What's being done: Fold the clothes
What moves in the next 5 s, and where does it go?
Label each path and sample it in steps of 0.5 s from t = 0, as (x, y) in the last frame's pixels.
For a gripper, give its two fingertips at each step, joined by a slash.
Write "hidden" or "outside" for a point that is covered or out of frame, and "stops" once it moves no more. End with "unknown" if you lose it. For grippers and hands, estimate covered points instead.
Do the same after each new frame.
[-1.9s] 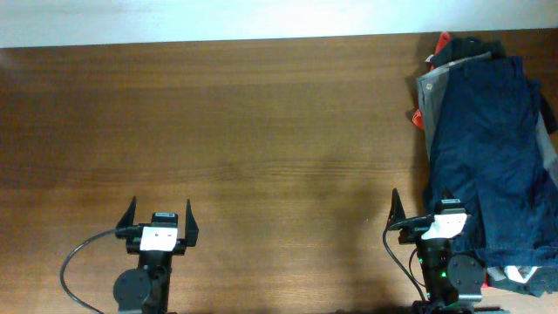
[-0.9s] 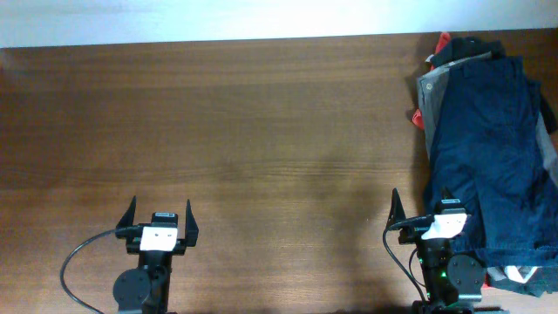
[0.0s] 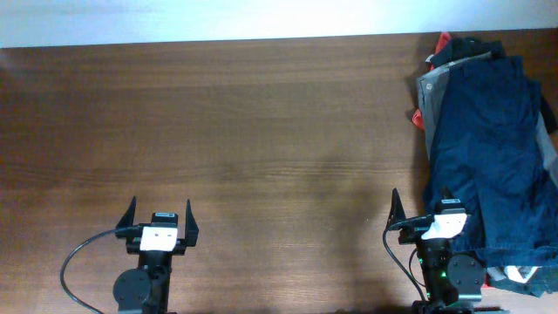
robot's left gripper: (137, 198)/(186, 201) (137, 198)/(186, 201) (137, 198)/(186, 201) (145, 186)/(197, 196) (166, 156)/(212, 173) (213, 80)/(245, 96) (232, 90)/(261, 106) (241, 92)/(275, 110) (197, 97)/(235, 106) (198, 106)/(235, 114) (199, 106)/(235, 114)
robot's right gripper: (396, 190)/(442, 188) (396, 190)/(442, 188) (396, 190)/(442, 188) (397, 189)/(441, 188) (425, 160)/(480, 161) (417, 132)/(469, 135) (427, 140)/(473, 151) (454, 151)/(499, 167) (429, 161)/(467, 168) (428, 163)/(460, 167) (434, 166)/(448, 168)

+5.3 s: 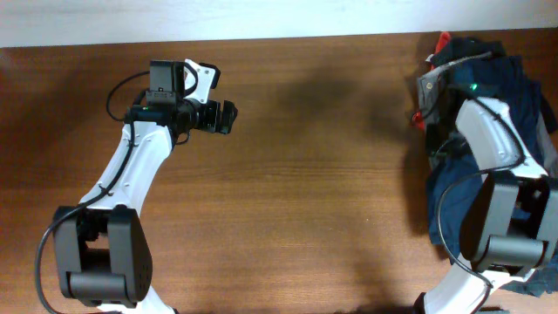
navy blue shorts: (492, 164) (407, 136) (342, 138) (328, 143) (322, 135) (264, 155) (265, 155) (265, 155) (265, 155) (265, 155) (259, 142)
robot's left gripper: (199, 103)/(235, 112) (197, 92)/(234, 101) (176, 86)/(217, 95) (206, 103)/(241, 119) (182, 94)/(220, 106) (153, 95)/(192, 99) (163, 115)/(199, 116) (182, 146)/(210, 148) (198, 161)/(200, 161) (197, 164)/(210, 166) (204, 160)/(204, 160)
robot's right gripper: (449, 156)/(449, 156) (442, 81)/(442, 81) (343, 91)/(343, 91) (338, 81)/(339, 81) (325, 84)/(325, 84) (276, 106)/(289, 94) (329, 123)/(350, 112) (339, 115)/(365, 105) stops

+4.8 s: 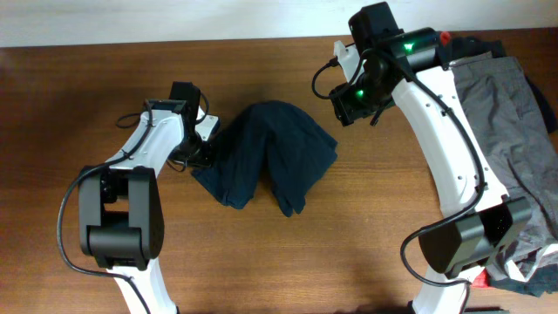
navy blue shorts: (265, 155) (250, 122) (246, 101) (312, 98) (380, 112) (320, 151) (289, 168) stops
robot's left gripper: (205, 164)/(206, 165) (184, 43)/(184, 43) outside outside outside (249, 48)/(249, 48) (164, 48)/(207, 67) (171, 44)/(213, 60) stops
robot's right gripper: (338, 115)/(364, 104) (338, 111)/(364, 101) (330, 97)/(355, 87) (410, 64)/(441, 58) (464, 63)/(497, 62) (461, 71)/(493, 68) (429, 90)/(457, 88) (338, 136)/(359, 131) (329, 151)/(345, 147) (335, 142)/(352, 137) (333, 147)/(343, 144)

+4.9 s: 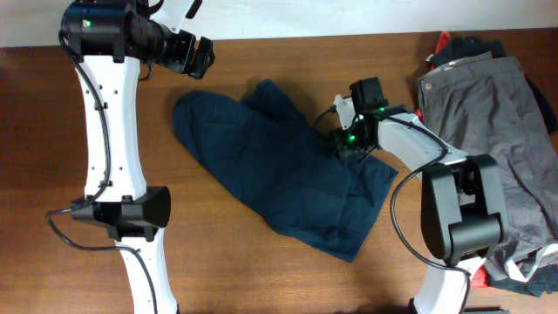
navy blue shorts: (286, 170) (287, 170) (287, 172) (278, 178) (257, 194) (249, 200) (249, 200) (249, 200) (250, 199) (252, 194) (257, 174)
robot's left gripper: (171, 43)/(213, 59) (170, 38)/(213, 54) (90, 20)/(141, 24) (60, 26)/(113, 26) (56, 27)/(110, 26) (82, 23)/(133, 28) (203, 28)/(238, 55) (261, 60)/(286, 86) (260, 85)/(279, 102) (264, 78)/(264, 78) (252, 65)/(252, 65)
robot's right gripper: (331, 147)/(347, 142) (342, 141)/(342, 141) (278, 184)/(278, 184) (224, 256)/(224, 256) (206, 312)/(209, 277) (276, 155)/(304, 138) (358, 166)/(389, 168) (363, 179)/(393, 182) (363, 180)/(393, 182) (372, 163)/(400, 168) (370, 145)/(392, 148)

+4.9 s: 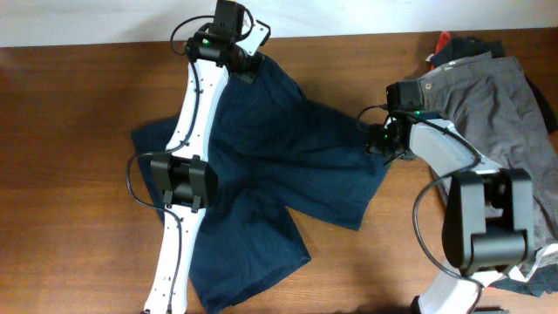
navy blue shorts: (257, 176) (255, 167) (254, 163) (253, 163) (253, 163) (253, 163) (253, 163) (276, 168) (299, 173) (301, 175) (303, 177)
robot's left gripper: (253, 65)/(253, 65) (220, 56)/(225, 57) (172, 57)/(205, 58) (126, 55)/(171, 54) (115, 55)/(163, 54) (98, 70)/(144, 65) (118, 76)/(162, 73) (119, 75)/(163, 73) (124, 67)/(167, 69) (211, 61)/(241, 74) (228, 77)/(254, 87)
robot's right gripper: (372, 145)/(396, 149) (375, 122)/(375, 122) (368, 88)/(404, 90) (329, 124)/(363, 123) (283, 193)/(319, 175) (288, 237)/(321, 216) (317, 228)/(317, 227) (354, 216)/(355, 216) (394, 207)/(404, 210) (373, 167)/(411, 169) (368, 168)/(405, 169)

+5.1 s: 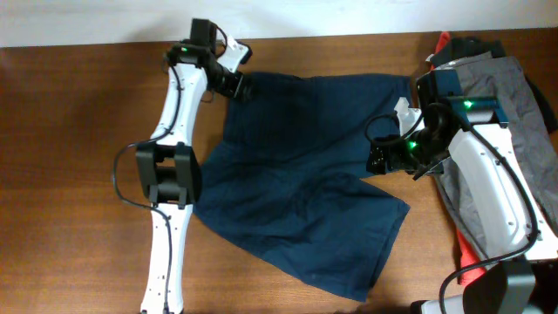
navy blue shorts: (303, 177) (303, 177) (272, 144) (269, 144) (269, 144) (269, 144) (269, 144) (270, 144) (270, 144) (270, 150) (270, 159)
robot's left gripper: (233, 82)/(258, 92) (247, 83)/(247, 83) (175, 69)/(197, 68) (119, 56)/(166, 54) (124, 128)/(174, 124) (153, 169)/(194, 164) (160, 189)/(198, 183) (175, 199)/(188, 197) (182, 198)/(182, 198) (182, 204)/(183, 204) (172, 200)/(173, 200)
robot's right gripper: (368, 168)/(405, 169) (368, 165)/(404, 166) (366, 155)/(402, 156) (389, 174)/(428, 177) (387, 214)/(426, 222) (350, 241)/(389, 244) (336, 236)/(374, 237) (332, 228)/(368, 229) (334, 228)/(360, 229) (348, 235)/(348, 235) (375, 226)/(376, 226)

